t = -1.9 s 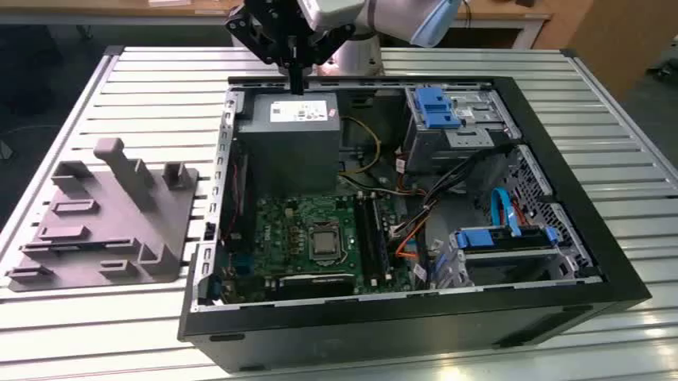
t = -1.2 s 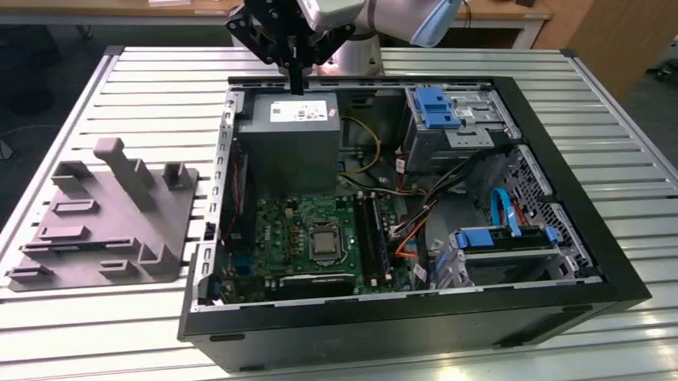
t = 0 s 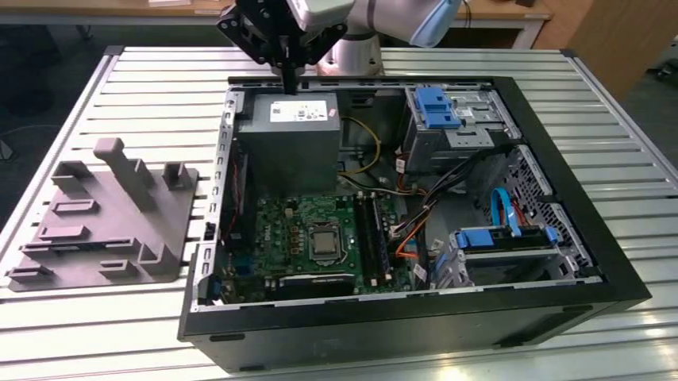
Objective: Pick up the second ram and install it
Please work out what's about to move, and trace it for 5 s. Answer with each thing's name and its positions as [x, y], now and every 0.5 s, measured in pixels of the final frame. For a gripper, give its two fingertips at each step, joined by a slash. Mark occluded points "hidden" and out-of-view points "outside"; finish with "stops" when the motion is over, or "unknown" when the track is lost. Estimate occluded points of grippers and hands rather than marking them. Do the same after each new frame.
gripper: [294, 96]/[294, 96] [288, 96]/[288, 96] [284, 96]/[284, 96] [279, 96]/[279, 96] [273, 96]/[273, 96] [265, 96]/[265, 96] [257, 96]/[257, 96] [250, 96]/[250, 96] [243, 95]/[243, 95] [237, 95]/[236, 95] [230, 95]/[229, 95]

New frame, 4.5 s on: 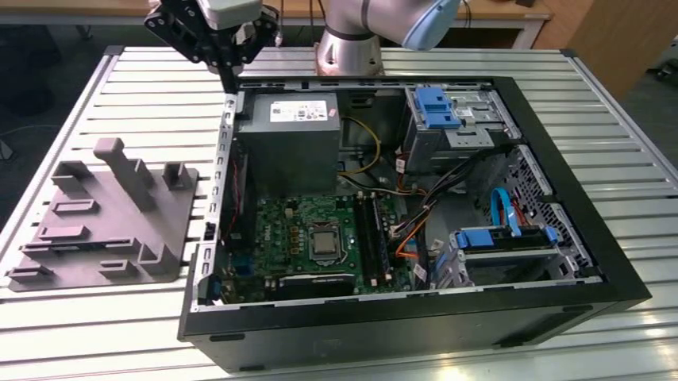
gripper: [237, 95]/[236, 95] [230, 95]/[229, 95] [222, 95]/[222, 95] [214, 95]/[214, 95] [205, 95]/[205, 95] [196, 95]/[196, 95] [186, 95]/[186, 95] [177, 95]/[177, 95] [168, 95]/[168, 95] [159, 95]/[159, 95] [151, 95]/[151, 95]

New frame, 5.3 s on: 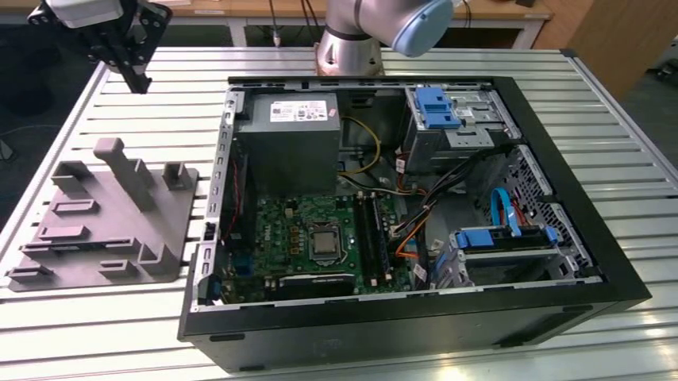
gripper: [146, 96]/[146, 96] [138, 96]/[138, 96] [130, 96]/[130, 96] [121, 96]/[121, 96] [112, 96]/[112, 96] [103, 96]/[103, 96] [94, 96]/[94, 96] [84, 96]/[84, 96] [75, 97]/[75, 97] [69, 99]/[69, 99] [65, 104]/[65, 104]

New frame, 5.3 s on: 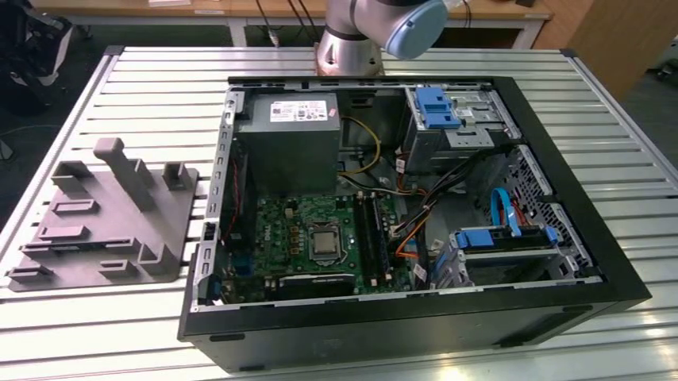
gripper: [61, 107]/[61, 107] [55, 112]/[55, 112] [48, 117]/[48, 117] [42, 124]/[42, 124] [39, 131]/[38, 131] [38, 132]/[38, 132] [38, 133]/[38, 133] [39, 139]/[39, 139] [39, 149]/[39, 149] [40, 158]/[40, 158] [41, 166]/[41, 166]

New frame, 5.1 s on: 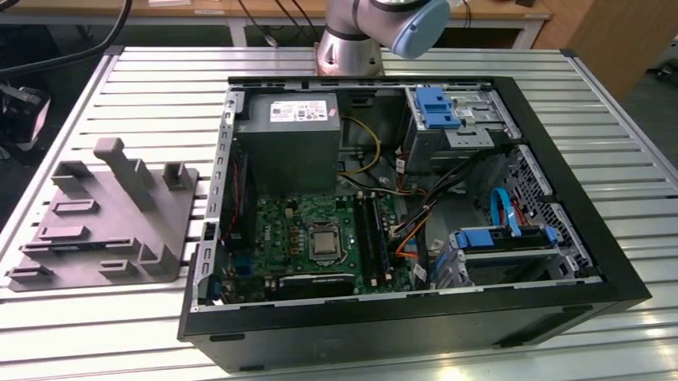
gripper: [42, 167]/[42, 167] [44, 172]/[44, 172] [46, 177]/[45, 177] [47, 182]/[47, 182] [49, 188]/[49, 188] [49, 192]/[48, 192] [47, 198]/[46, 198] [45, 204]/[45, 204] stops

